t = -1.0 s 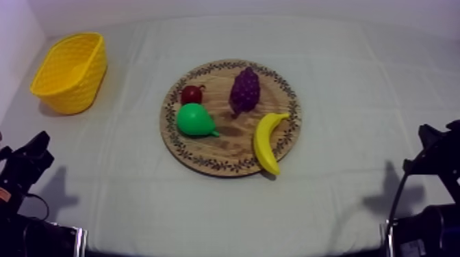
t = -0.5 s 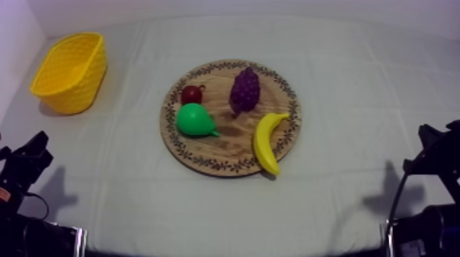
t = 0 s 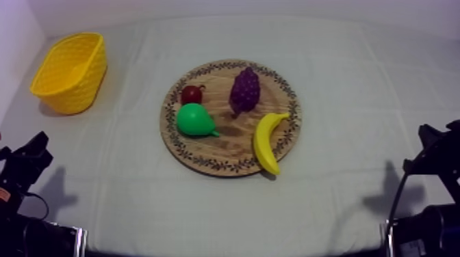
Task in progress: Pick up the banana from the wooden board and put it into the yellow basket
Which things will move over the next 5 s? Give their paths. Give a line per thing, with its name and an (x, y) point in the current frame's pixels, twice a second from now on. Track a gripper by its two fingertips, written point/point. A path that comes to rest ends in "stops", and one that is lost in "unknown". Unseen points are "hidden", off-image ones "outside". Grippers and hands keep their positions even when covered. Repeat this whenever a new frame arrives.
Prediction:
robot's left gripper: (46, 137)/(46, 137) (46, 123)/(46, 123) (44, 54)/(44, 54) outside (191, 27)/(192, 27) (211, 95)/(212, 95) (213, 113)/(239, 111) (205, 120)/(238, 118) (207, 126)/(240, 123) (231, 138)/(263, 139) (245, 148)/(275, 149)

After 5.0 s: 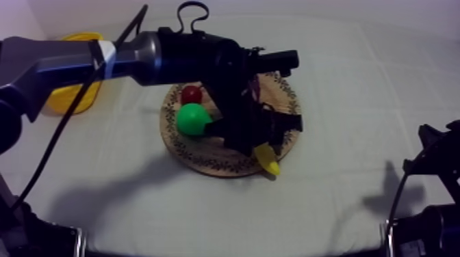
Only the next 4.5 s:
yellow banana: (266, 141) (259, 124) (253, 107) (224, 81) (118, 37) (59, 59) (48, 80) (47, 86) hidden hidden
robot's left gripper: (245, 148)/(275, 149) (249, 145)/(276, 144) (248, 141)/(267, 140) (210, 88)/(230, 84) (99, 60)/(115, 51) (48, 61)/(63, 50) (42, 57)/(53, 47) (71, 42)/(72, 42) (34, 56)/(34, 56) (25, 114)/(25, 114)

